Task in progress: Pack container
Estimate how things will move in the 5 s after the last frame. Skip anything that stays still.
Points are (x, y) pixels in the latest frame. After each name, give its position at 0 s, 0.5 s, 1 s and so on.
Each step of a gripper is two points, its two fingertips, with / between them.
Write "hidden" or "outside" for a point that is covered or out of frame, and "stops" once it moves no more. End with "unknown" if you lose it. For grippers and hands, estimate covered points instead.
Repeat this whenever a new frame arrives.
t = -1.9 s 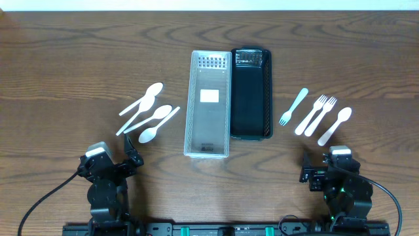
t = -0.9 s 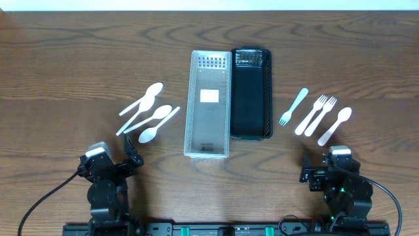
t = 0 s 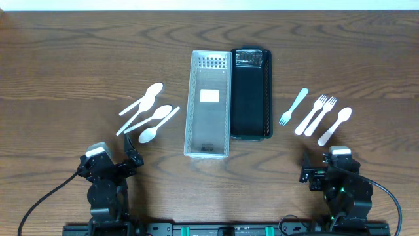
white spoon with wide handle: (335, 126) (335, 126) (335, 126) (335, 126) (335, 126) (335, 126) (338, 129) (334, 120) (298, 89) (247, 100) (255, 104)
robot's left gripper: (93, 147)/(126, 136) (93, 147)/(126, 136) (98, 146)/(131, 136) (108, 136)/(142, 131) (105, 104)/(140, 97) (112, 104)/(145, 97) stops
robot's right gripper: (305, 154)/(339, 152) (305, 154)/(339, 152) (304, 153)/(337, 154) (308, 139)/(341, 140) (311, 102)/(344, 109) (330, 116)/(357, 127) (330, 127)/(347, 136) (341, 130)/(341, 130) (280, 87)/(280, 87) (243, 96)/(258, 97) (322, 98)/(343, 106)

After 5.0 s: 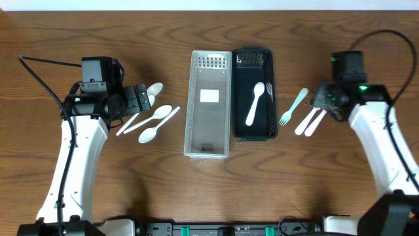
white plastic fork: (321, 117) (321, 117) (324, 121) (310, 103) (279, 78) (255, 96) (246, 103) stops
white plastic fork: (311, 115) (311, 115) (311, 115) (311, 115) (311, 115) (311, 115) (311, 115) (313, 116) (315, 107) (269, 92) (252, 98)
robot's right gripper: (322, 98)/(343, 106) (321, 112)/(335, 119) (321, 119)/(328, 122) (325, 109)/(325, 109) (258, 85)/(258, 85) (266, 83)/(286, 84) (319, 102)/(333, 110) (311, 112)/(320, 117) (317, 108)/(318, 108) (265, 82)/(266, 82) (265, 79)/(284, 81)

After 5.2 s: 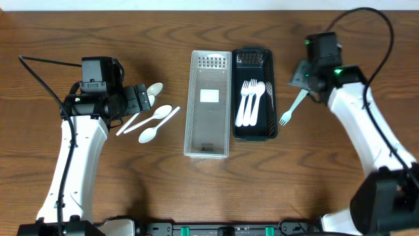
light teal plastic fork: (294, 107) (294, 107) (297, 107) (294, 106) (275, 106) (256, 106) (249, 106) stops
robot's left gripper: (113, 104)/(145, 97) (113, 104)/(145, 97) (113, 104)/(145, 97) (113, 104)/(145, 97) (113, 104)/(145, 97) (113, 105)/(145, 99) (134, 121)/(165, 125) (147, 116)/(169, 124) (151, 121)/(166, 130) (156, 128)/(162, 132) (162, 135)/(163, 136)
robot's right gripper: (299, 74)/(316, 81) (293, 97)/(308, 103) (297, 102)/(298, 102) (310, 80)/(312, 81) (260, 87)/(261, 87) (268, 68)/(292, 69) (354, 75)/(383, 94) stops

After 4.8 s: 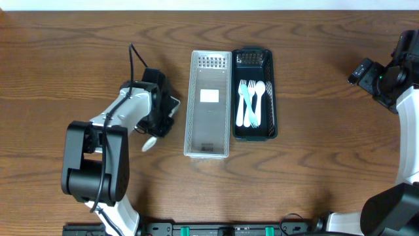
white plastic spoon: (158, 131) (167, 106) (206, 106) (204, 114) stops
white plastic spoon: hidden (147, 121) hidden (147, 121) (149, 119) (149, 119) (147, 121) (161, 113) (211, 96) (217, 117) (217, 117)
robot's left gripper: (160, 134)/(160, 134) (167, 106)/(168, 106) (205, 104)/(207, 104) (171, 96)/(197, 103) (142, 109)/(158, 121) (148, 119)/(159, 131) (152, 126)/(153, 126) (159, 102)/(160, 102) (209, 99)/(213, 100) (157, 75)/(177, 79) (131, 101)/(144, 107)

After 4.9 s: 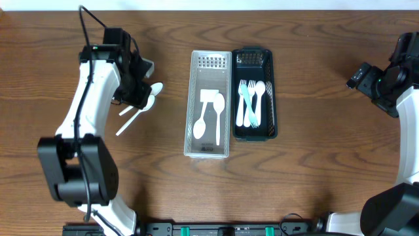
white plastic spoon: (137, 114) (137, 114) (137, 114) (141, 121) (172, 107) (202, 104) (210, 111) stops
white plastic spoon: (142, 98) (142, 98) (142, 98) (141, 96) hidden (139, 94) (139, 94) (139, 94) (141, 94) (142, 102) (179, 70)
robot's left gripper: (130, 97)/(146, 103) (130, 106)/(142, 113) (133, 109)/(143, 115) (138, 121)/(139, 122) (164, 104)/(165, 104) (207, 91)/(216, 94) (148, 71)/(168, 78) (132, 83)/(146, 94) (136, 90)/(145, 98) (140, 106)/(141, 106) (183, 67)/(183, 68)

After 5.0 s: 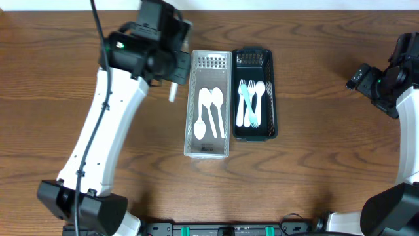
white plastic spoon: (179, 70) (195, 94) (210, 119) (216, 128) stops
robot's left gripper: (183, 67)/(183, 68) (206, 91)/(224, 97) (158, 63)/(193, 69) (43, 148)/(100, 148) (19, 198)/(78, 195) (19, 198)/(78, 195) (21, 188)/(80, 185) (78, 123)/(122, 117) (103, 127)/(140, 122) (105, 137)/(141, 132) (109, 139)/(143, 135)
robot's right gripper: (354, 83)/(383, 103) (352, 84)/(382, 103) (338, 55)/(376, 59) (343, 129)/(393, 122) (345, 155)/(399, 144) stops

